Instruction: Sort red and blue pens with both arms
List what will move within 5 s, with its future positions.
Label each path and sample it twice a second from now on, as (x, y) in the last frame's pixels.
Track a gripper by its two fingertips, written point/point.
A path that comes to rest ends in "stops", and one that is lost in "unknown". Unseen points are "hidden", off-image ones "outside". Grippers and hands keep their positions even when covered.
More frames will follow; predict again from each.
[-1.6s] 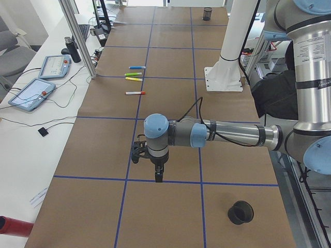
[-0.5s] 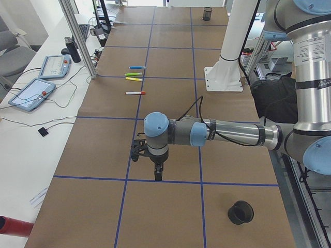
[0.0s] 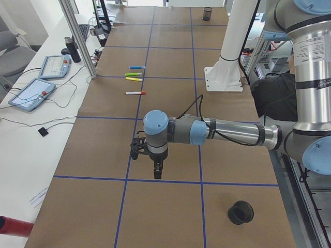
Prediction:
white pen with red cap: (135, 93) (135, 93) (135, 93) (135, 93) (135, 93) (135, 93) (135, 93) (135, 93) (134, 93) (130, 89) (125, 88)
robot's left gripper: (158, 175)/(159, 157) (141, 156)/(145, 139) (121, 122)/(128, 108) (117, 97)/(123, 86) (125, 89)/(128, 79) (133, 93)/(135, 84) (137, 95)/(138, 87) (138, 96)/(139, 90) (140, 95)/(140, 93) (138, 91)/(138, 89) (127, 90)/(127, 88)
robot's right gripper: (169, 4)/(172, 0) (160, 7)/(162, 3) (152, 14)/(154, 10) (151, 15)/(151, 11) (148, 20)/(149, 17) (145, 25)/(146, 21) (143, 27)/(144, 23) (142, 27)/(144, 23) (142, 27)/(143, 24) (142, 28)/(143, 24) (136, 39)/(137, 34)

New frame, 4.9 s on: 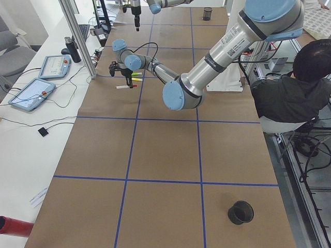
white pen with red cap: (126, 87) (122, 92) (118, 96) (117, 100) (120, 104) (123, 107) (123, 108) (123, 114) (123, 125) (123, 135) (139, 155)
blue pen: hidden hidden hidden hidden hidden hidden hidden hidden hidden (132, 51) (131, 40)
robot's left gripper: (129, 89)/(129, 87) (123, 96)/(123, 94) (123, 100)/(123, 99) (123, 102)/(123, 100) (130, 109)/(130, 107) (130, 110)/(130, 108) (129, 111)/(129, 109) (129, 111)/(130, 109) (130, 114)/(130, 112) (129, 134)/(130, 131) (142, 166)/(143, 163)
robot's right gripper: (138, 36)/(138, 31) (133, 48)/(133, 42) (134, 57)/(134, 51) (138, 63)/(138, 57) (140, 67)/(140, 61) (141, 70)/(141, 65) (142, 70)/(142, 67) (142, 69)/(142, 68) (138, 64)/(138, 62) (137, 55)/(137, 54) (134, 43)/(135, 42)

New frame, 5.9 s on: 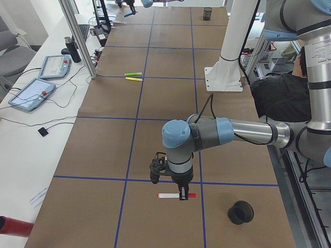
white pen with red cap: (177, 195) (198, 197) (217, 198) (236, 198) (245, 201) (247, 203) (246, 206) (244, 209) (243, 211) hidden (243, 211)
blue pen: (130, 14) (137, 7) (144, 4) (152, 1) (157, 1) (158, 1) (158, 1) (160, 1) (164, 1) (172, 1) (183, 1)
robot's left gripper: (185, 198)/(185, 195) (211, 195)/(209, 191) (229, 183)/(226, 180) (246, 186)/(242, 184) (253, 188)/(249, 186) (252, 190)/(248, 188) (254, 193)/(246, 190) (255, 199)/(236, 191) (237, 206)/(218, 192) (215, 214)/(200, 193) (192, 206)/(179, 185)
robot's right gripper: (136, 16)/(136, 15) (142, 5)/(141, 4) (150, 1)/outside (159, 2)/(159, 1) (164, 2)/(164, 1) (165, 2)/(165, 1) (165, 2)/(165, 1) (167, 2)/(167, 1) (172, 1)/(172, 1) (180, 0)/outside (190, 1)/(191, 0)

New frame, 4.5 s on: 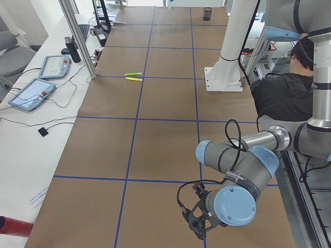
blue pen: (172, 1) (183, 1) (192, 1) (198, 1) (203, 2) (208, 2) (208, 8) (207, 12) stops
robot's left gripper: (215, 214)/(200, 193) (192, 207)/(179, 185) (174, 198)/(165, 176) (169, 195)/(161, 173) (168, 194)/(160, 173) (166, 192)/(159, 171) (165, 191)/(159, 169) (166, 191)/(159, 169) (165, 188)/(159, 167) (157, 183)/(154, 163) (147, 178)/(147, 159)
robot's right gripper: (180, 0)/outside (190, 1)/(190, 0) (200, 1)/outside outside outside (215, 1)/(215, 0) (216, 3)/(216, 2) (214, 3)/(216, 0) (204, 2)/outside (187, 2)/outside (170, 3)/outside

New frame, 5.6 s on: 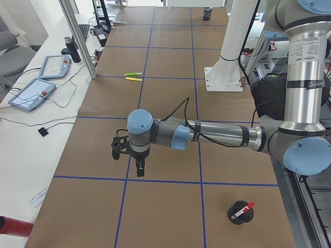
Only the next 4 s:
robot's left gripper: (140, 174)/(140, 156) (138, 176)/(138, 158) (140, 170)/(141, 152) (149, 175)/(150, 157) stops

